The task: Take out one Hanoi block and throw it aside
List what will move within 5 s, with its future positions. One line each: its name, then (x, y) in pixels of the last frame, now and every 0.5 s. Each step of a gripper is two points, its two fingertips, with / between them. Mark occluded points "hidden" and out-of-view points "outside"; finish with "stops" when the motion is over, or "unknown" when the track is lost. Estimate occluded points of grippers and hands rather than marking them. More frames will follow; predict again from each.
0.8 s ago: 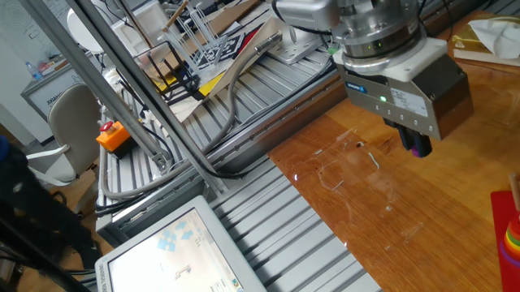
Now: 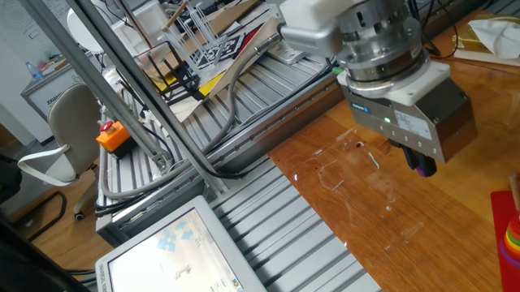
small purple ring: (422, 170) (422, 176) (423, 178) (423, 182) (422, 193) (422, 203) (423, 208) (424, 208) (427, 204) (434, 204) (435, 208)
robot gripper: (415, 166)/(428, 174) (415, 173)/(428, 181) (416, 175)/(430, 183) (416, 178)/(430, 187) (415, 189)/(428, 198) (415, 199)/(428, 208) (417, 204)/(430, 214) (418, 204)/(431, 213) (421, 200)/(434, 209) (427, 200)/(440, 209) (428, 204)/(441, 214)

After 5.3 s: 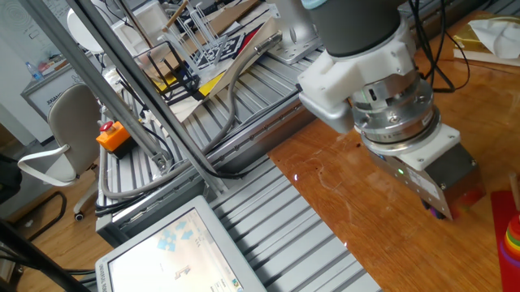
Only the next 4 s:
robot gripper: (429, 206)/(441, 217) (429, 208)/(441, 219) (429, 211)/(442, 221) (428, 214)/(442, 223) (423, 212)/(443, 225) (419, 205)/(447, 220) (421, 194)/(448, 209) (424, 185)/(446, 196) (427, 180)/(441, 188)

